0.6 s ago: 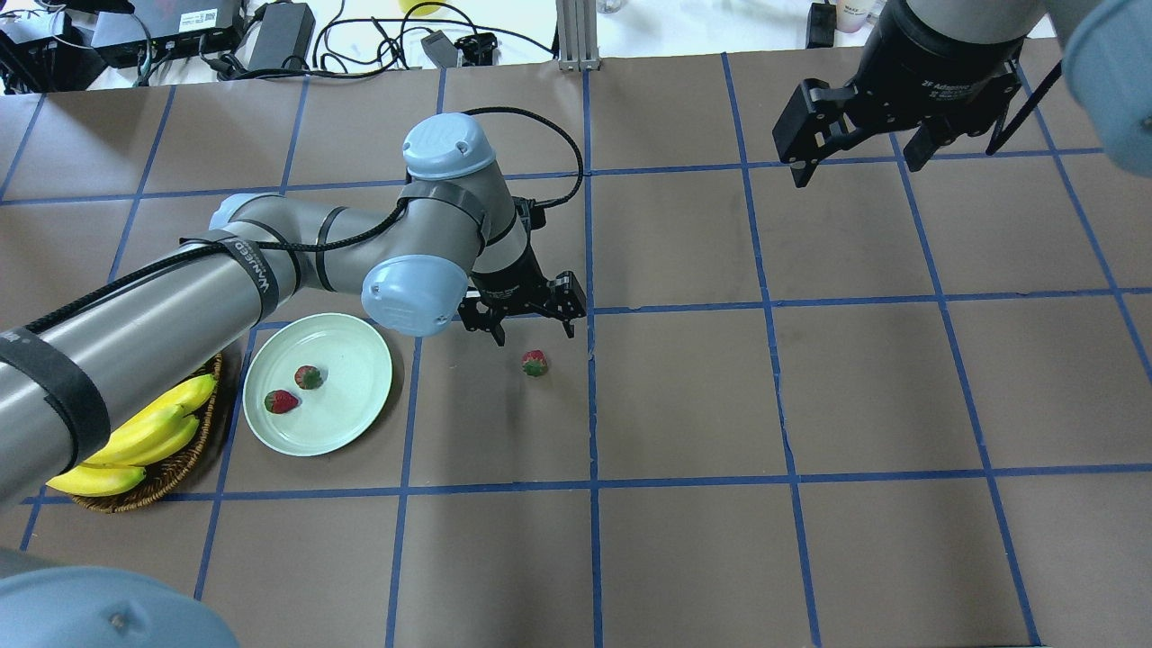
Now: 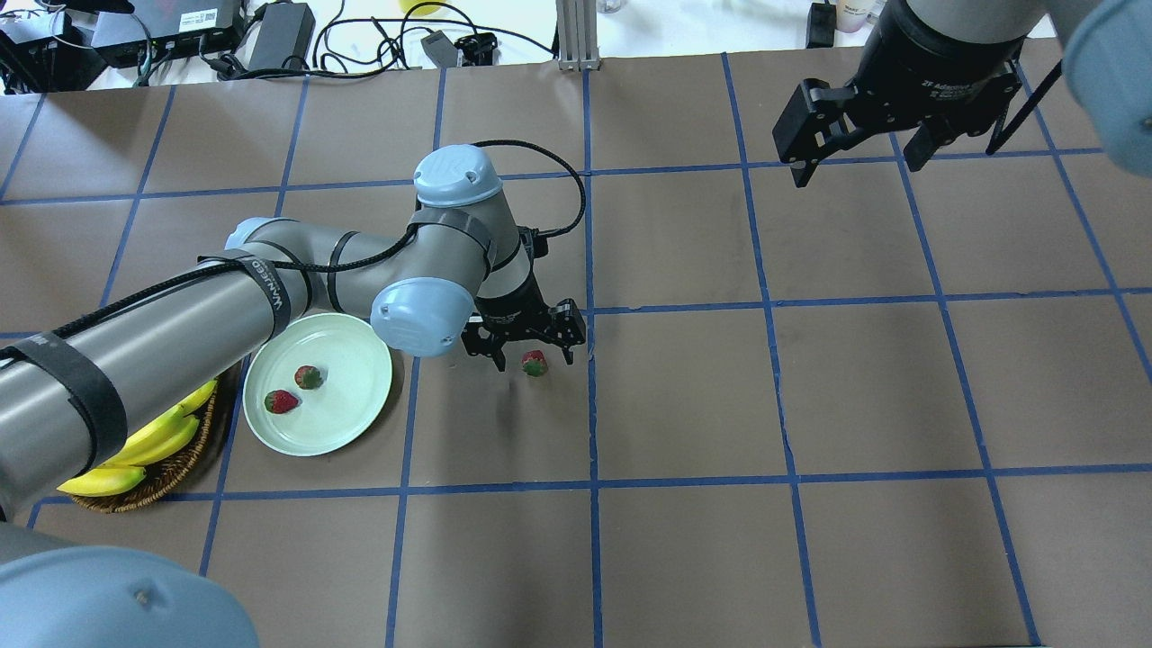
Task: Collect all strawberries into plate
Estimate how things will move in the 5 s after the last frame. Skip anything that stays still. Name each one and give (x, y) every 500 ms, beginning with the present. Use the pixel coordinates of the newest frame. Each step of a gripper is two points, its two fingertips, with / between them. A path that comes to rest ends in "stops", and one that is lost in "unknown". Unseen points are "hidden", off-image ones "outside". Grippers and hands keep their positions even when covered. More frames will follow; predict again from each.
red strawberry: (535, 364) (535, 355) (533, 345) (472, 310) (352, 318) (328, 361) (362, 397) stops
robot's left gripper: (509, 362)/(570, 354) (520, 370)/(565, 364) (532, 351)/(552, 349) (446, 305)/(468, 304) (334, 327)/(356, 327) (299, 355)/(335, 354) (257, 298)/(329, 293) (199, 231)/(283, 225) (163, 214)/(256, 207) (197, 207)/(289, 202) (238, 211)/(328, 209)

